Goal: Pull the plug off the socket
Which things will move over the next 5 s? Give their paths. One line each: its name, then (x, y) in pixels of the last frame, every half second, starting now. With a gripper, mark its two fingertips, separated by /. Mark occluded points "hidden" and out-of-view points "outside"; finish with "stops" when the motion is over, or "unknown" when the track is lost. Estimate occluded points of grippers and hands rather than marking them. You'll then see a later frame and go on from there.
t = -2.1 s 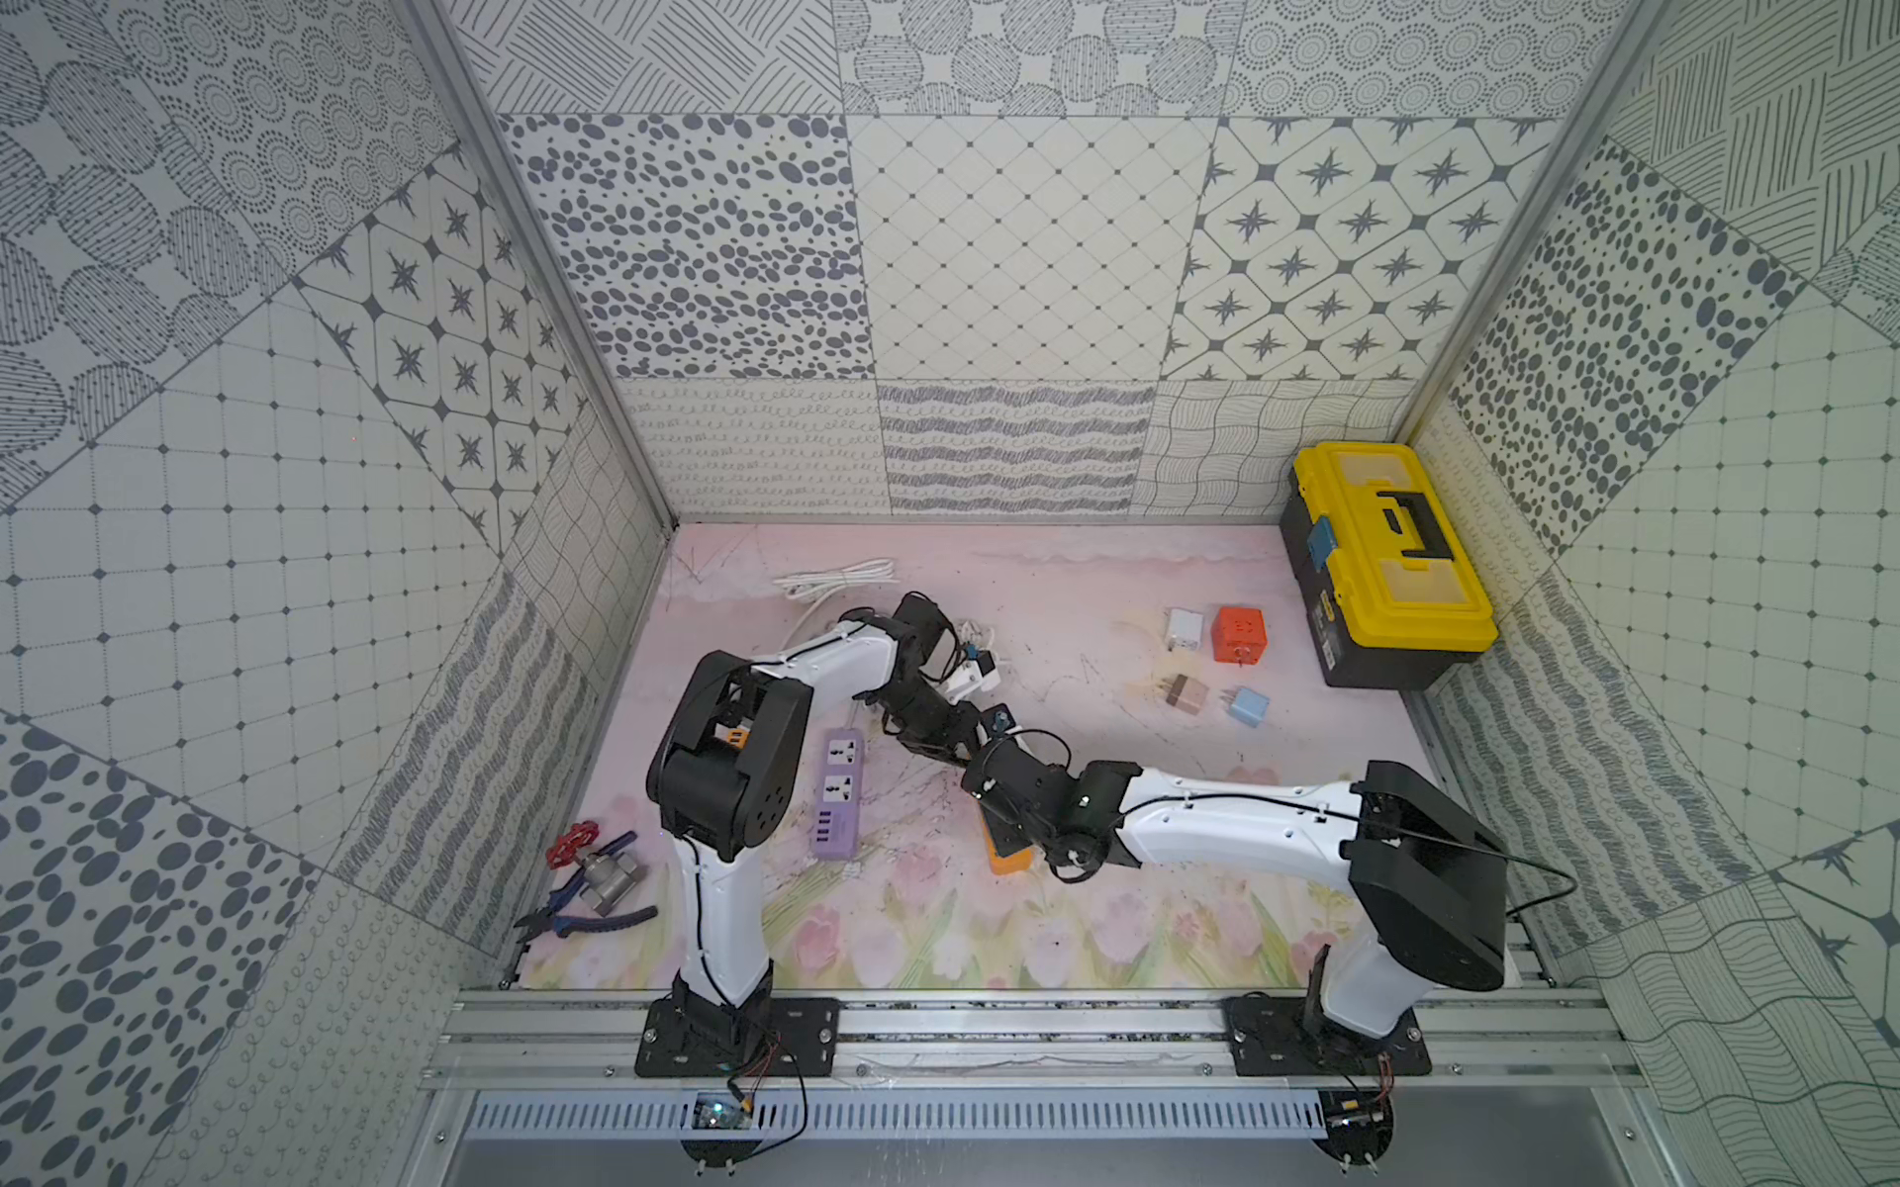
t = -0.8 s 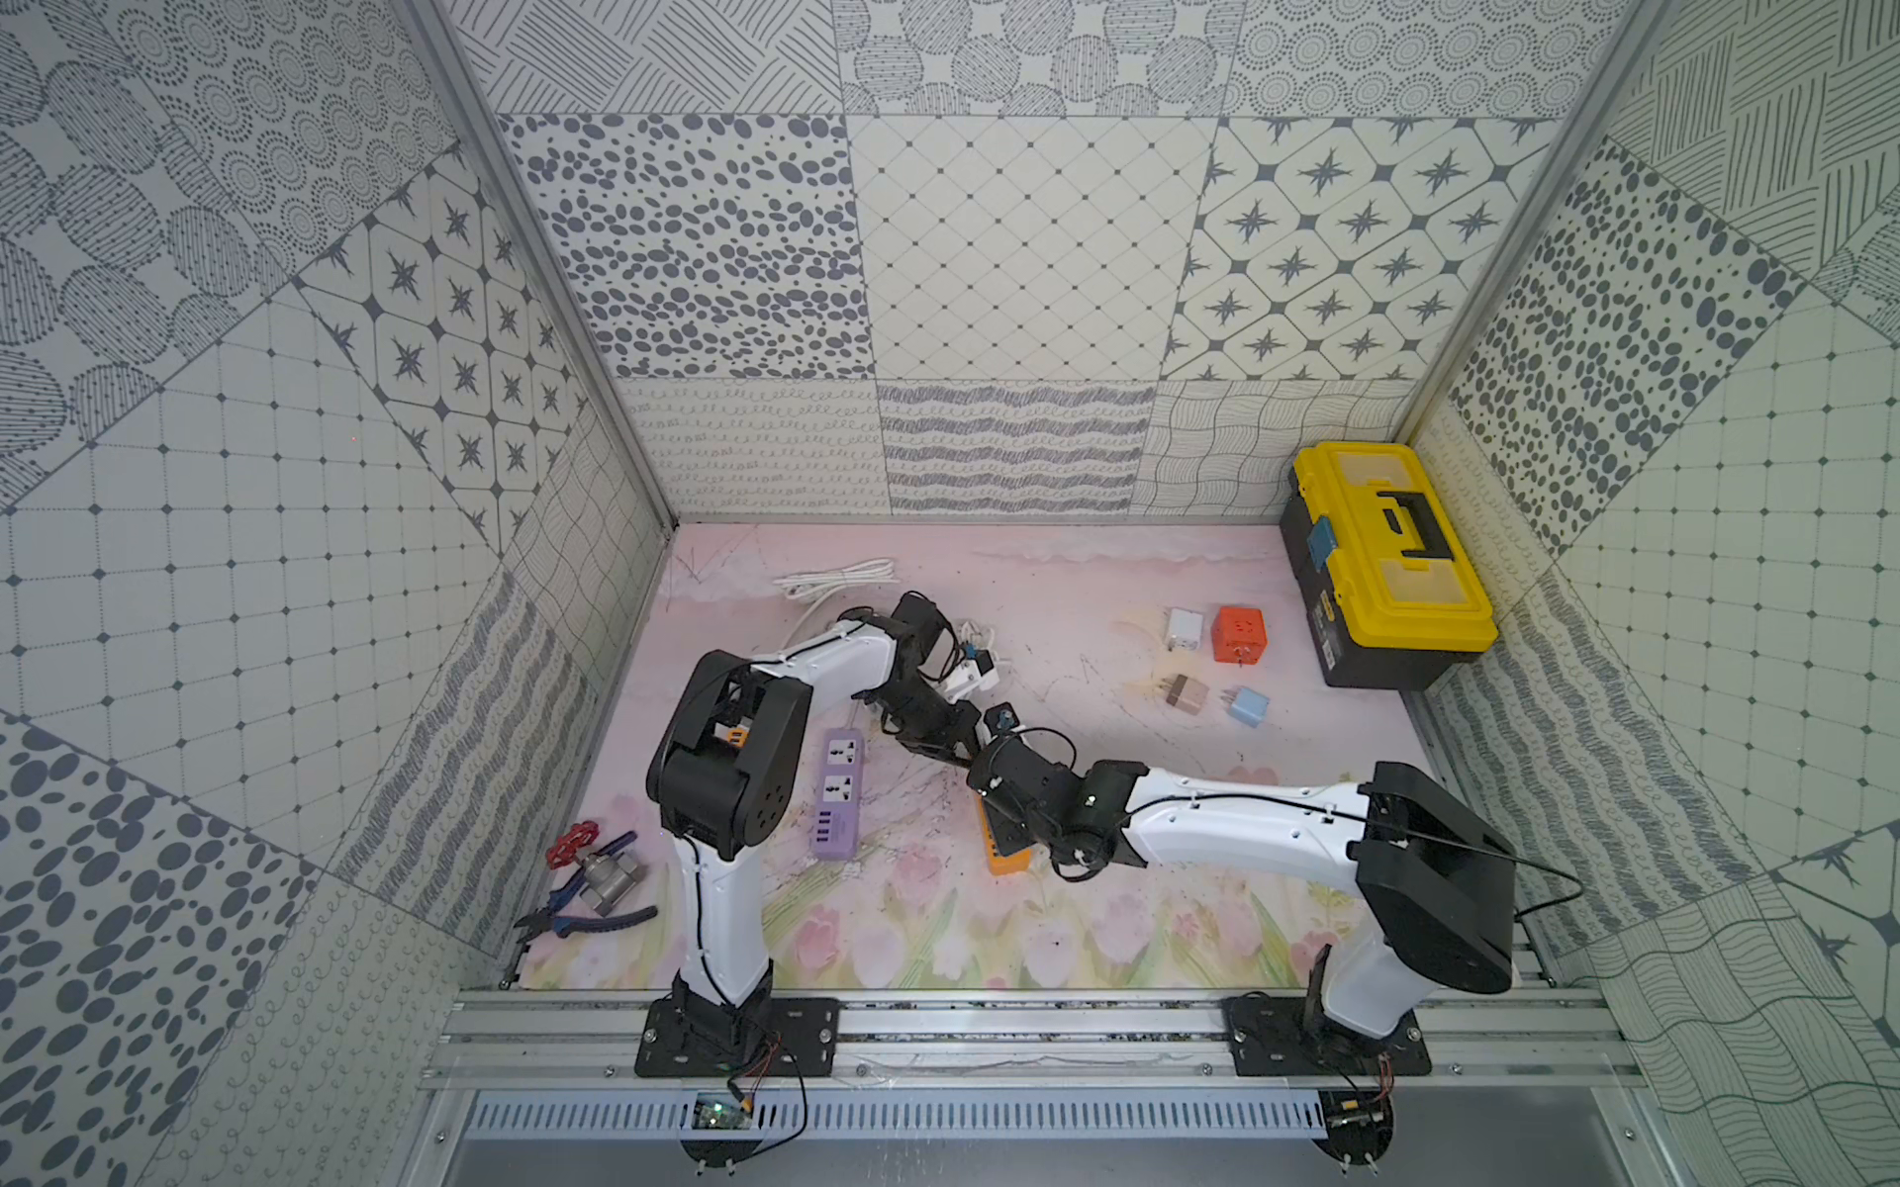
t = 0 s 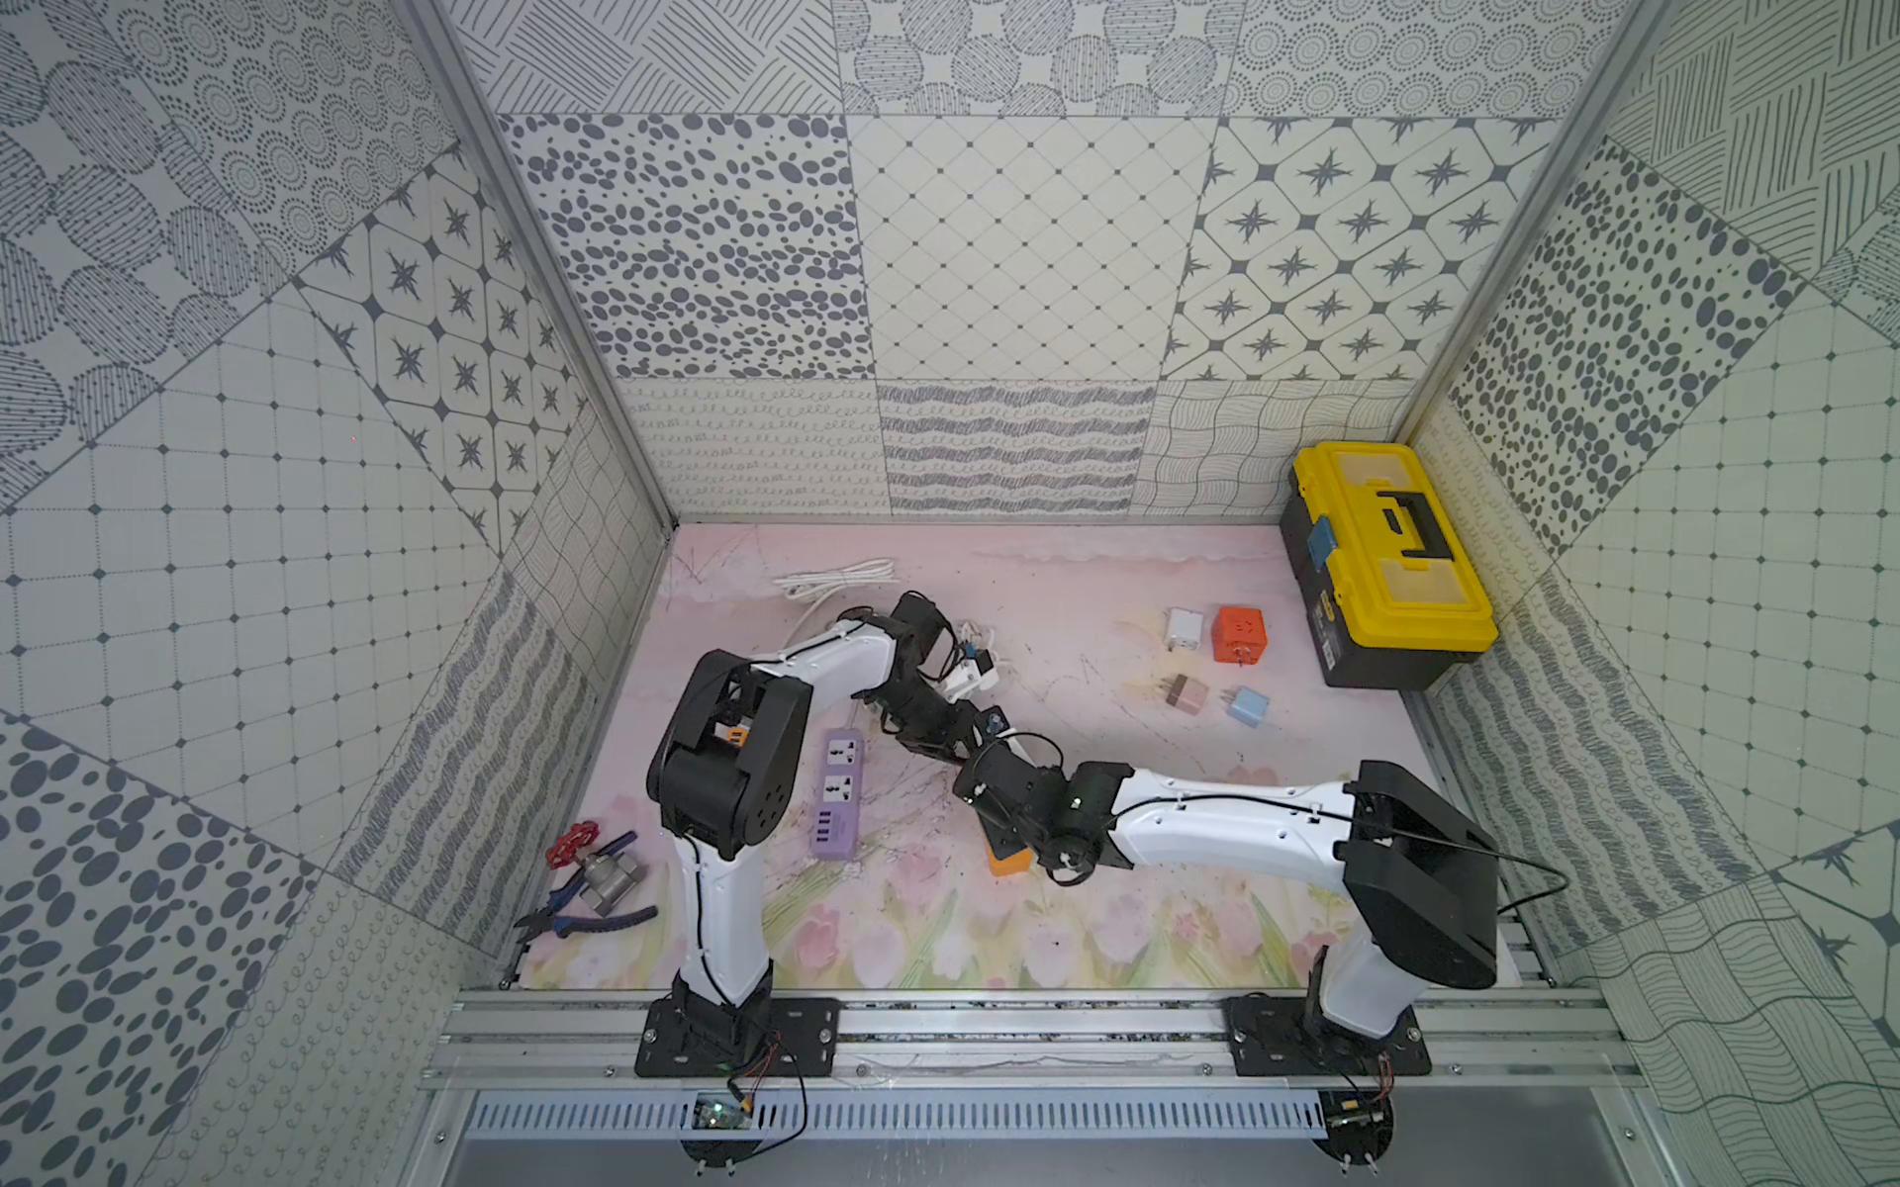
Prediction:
yellow plug: hidden hidden hidden (1065, 713) (1131, 672) (1115, 631) stops
robot's right gripper: (994, 805)/(1016, 794) (999, 800)/(1020, 792) (977, 801)/(1000, 791) (1069, 723)/(1090, 724) (1130, 666)/(1146, 676) (1105, 626)/(1120, 636) (1100, 624)/(1130, 639) (1099, 617)/(1136, 626) (1071, 687)/(1111, 684) (1037, 760)/(1079, 749) (1009, 763)/(1051, 752)

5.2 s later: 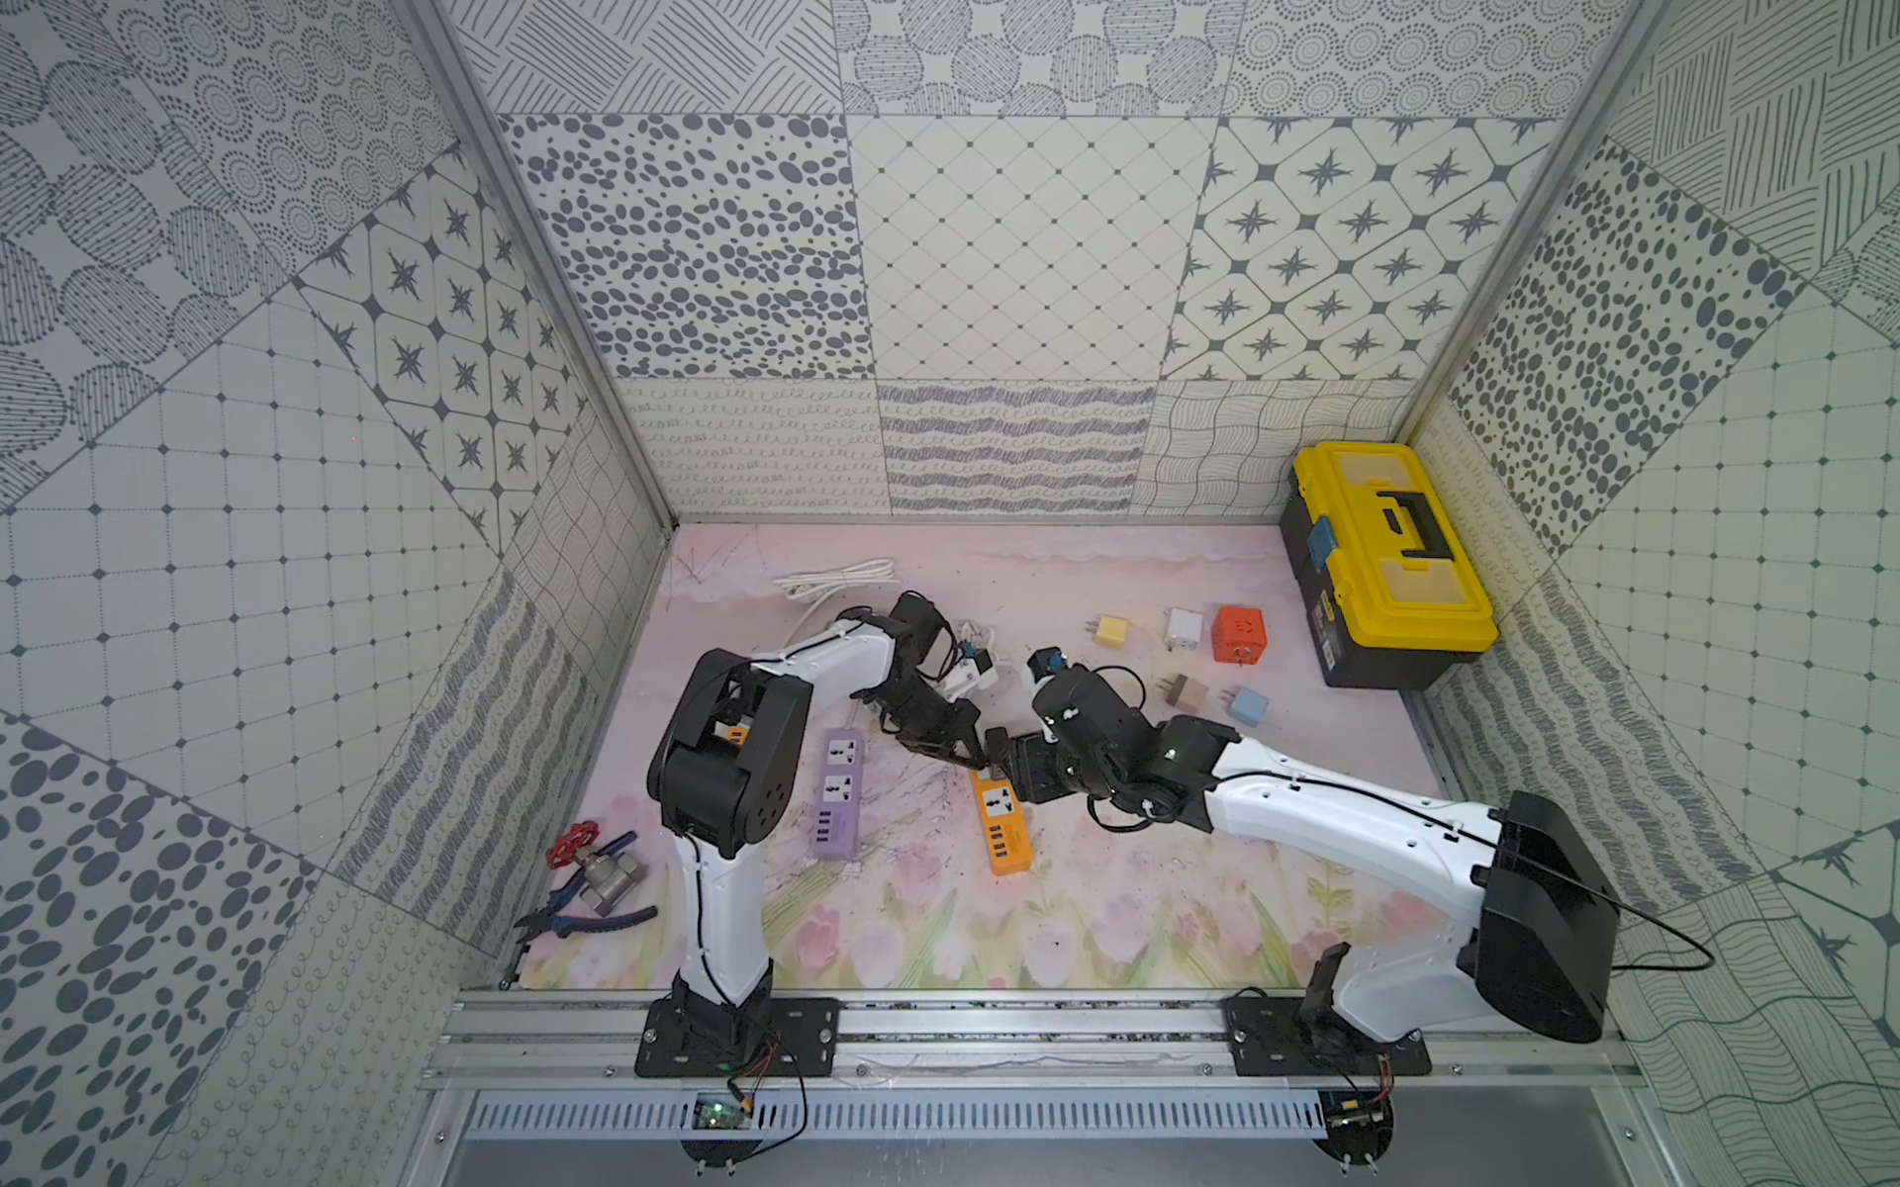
robot's right gripper: (1000, 762)/(1042, 751) (981, 758)/(1019, 747) (984, 763)/(1014, 754) stops

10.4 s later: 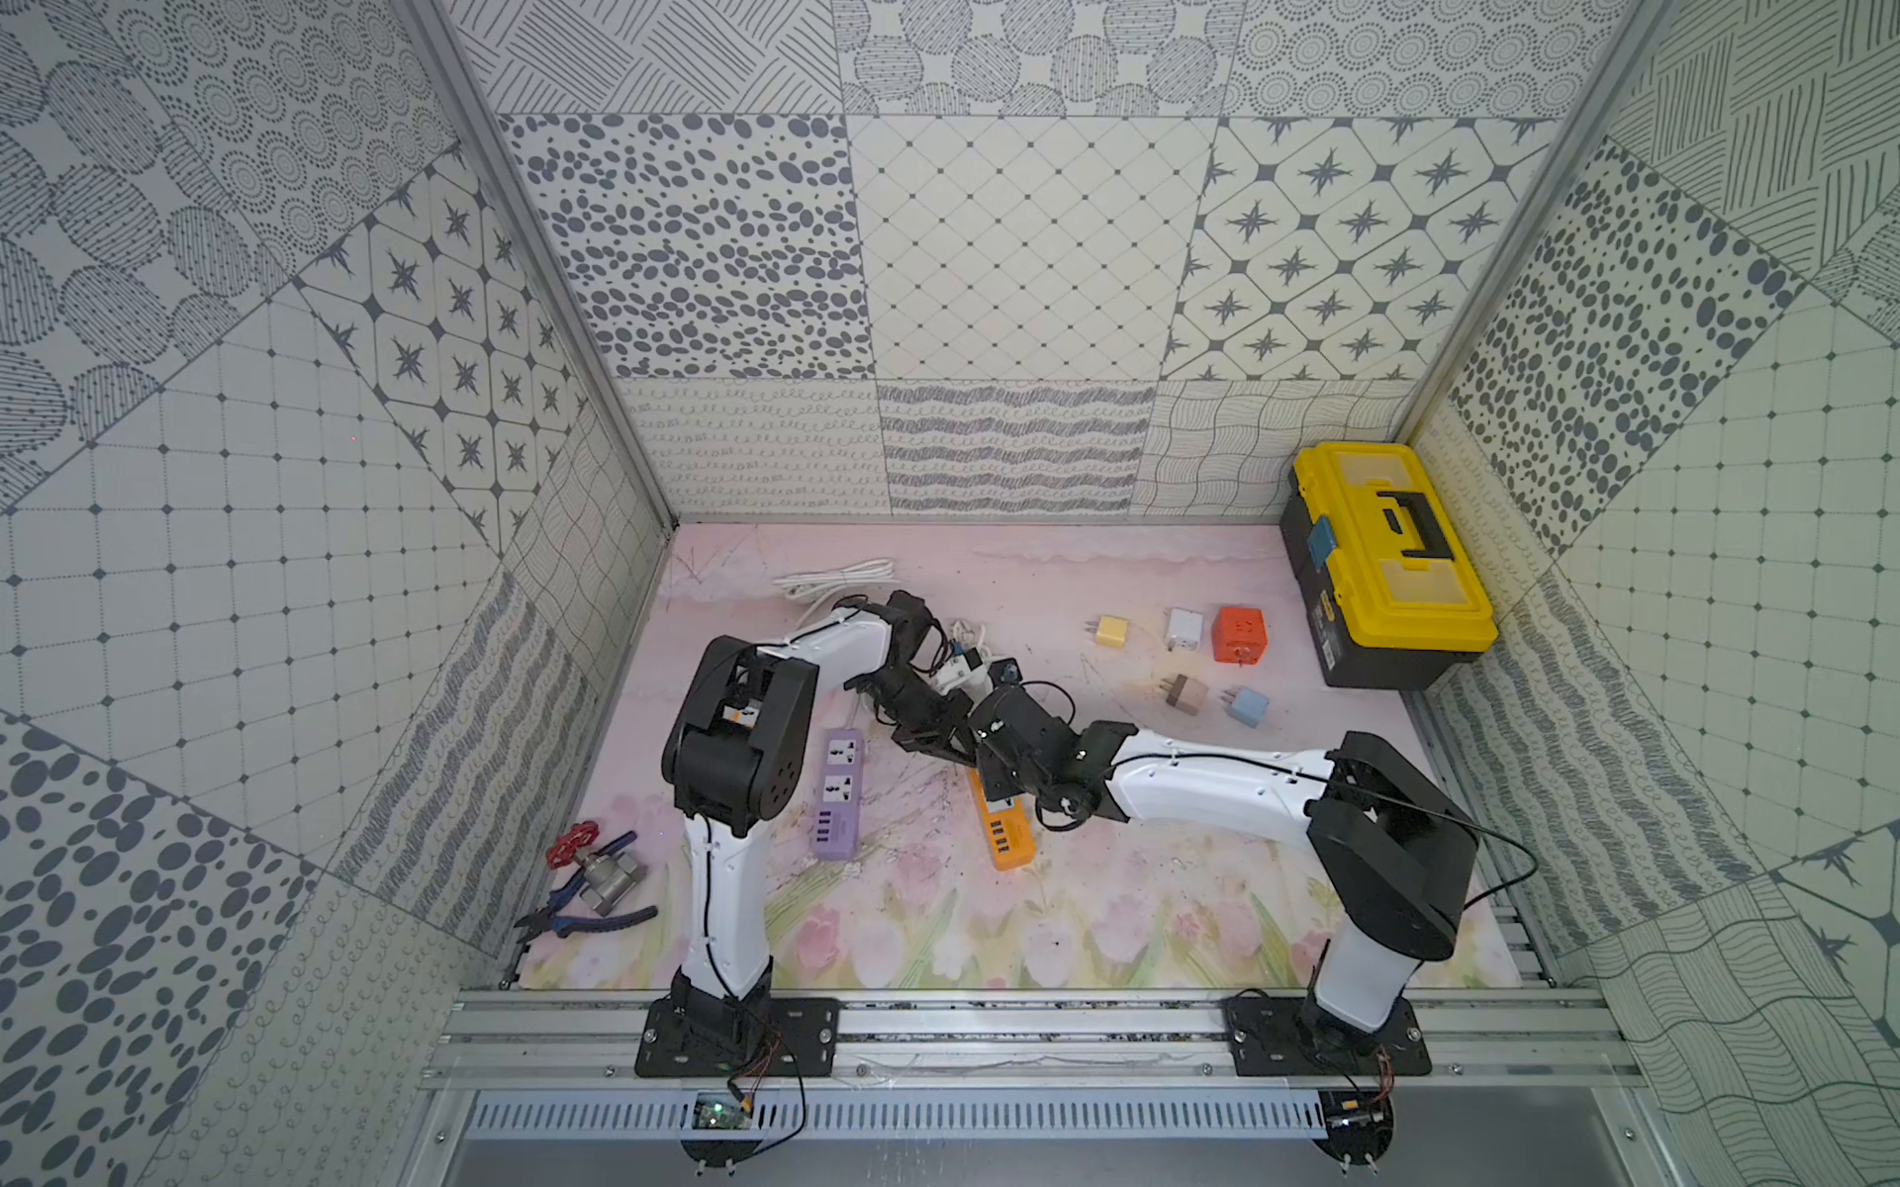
black plug: hidden hidden hidden hidden hidden hidden hidden (1063, 688) (1114, 703) stops
robot's left gripper: (979, 758)/(979, 758) (975, 764)/(975, 764) (980, 753)/(981, 753) (982, 766)/(982, 766) (984, 761)/(984, 761) (983, 761)/(983, 761) (981, 761)/(981, 760) (977, 738)/(977, 738) (967, 700)/(979, 709) (881, 747)/(924, 783) (846, 771)/(898, 806)
robot's right gripper: (984, 755)/(1007, 749) (974, 764)/(996, 753) (986, 746)/(1009, 743) (988, 725)/(1011, 726) (978, 733)/(1000, 730) (980, 728)/(1002, 727) (969, 711)/(993, 707) (1053, 687)/(1076, 690) (1115, 702)/(1135, 709) (1135, 711)/(1152, 719) (1116, 704)/(1133, 712)

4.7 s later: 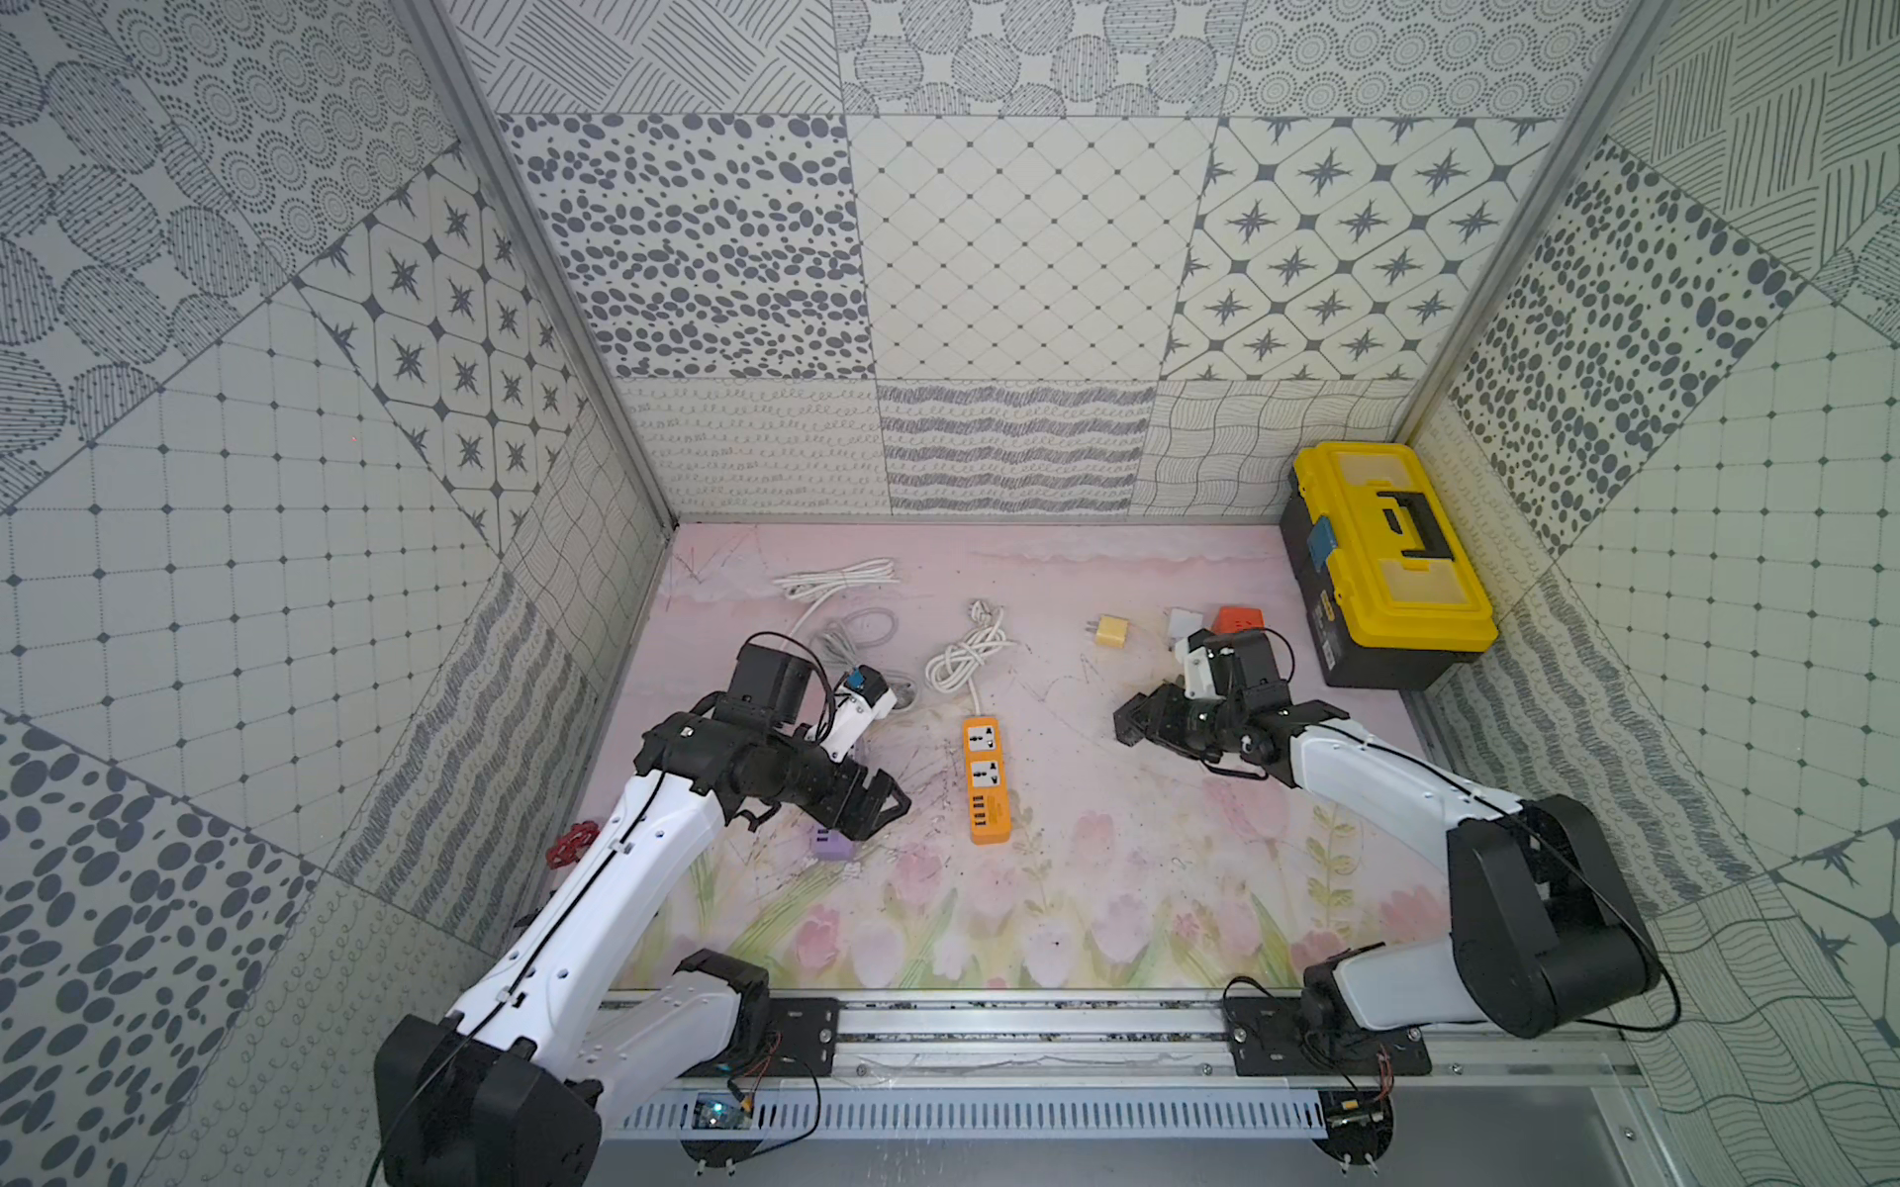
black plug: (1131, 721) (1116, 703) (1101, 685) stops
robot's left gripper: (858, 764)/(909, 801) (844, 770)/(896, 805) (843, 769)/(896, 804) (841, 765)/(895, 800) (816, 757)/(876, 787) (758, 752)/(827, 765) (792, 740)/(854, 752) (812, 727)/(872, 743) (791, 682)/(855, 690) stops
robot's right gripper: (1127, 717)/(1144, 726) (1104, 690)/(1121, 698) (1093, 679)/(1126, 692) (1107, 683)/(1154, 695) (1124, 731)/(1188, 731) (1158, 754)/(1224, 750) (1167, 747)/(1238, 736) (1170, 748)/(1242, 737) (1166, 743)/(1239, 733) (1203, 706)/(1277, 707) (1214, 699)/(1282, 703)

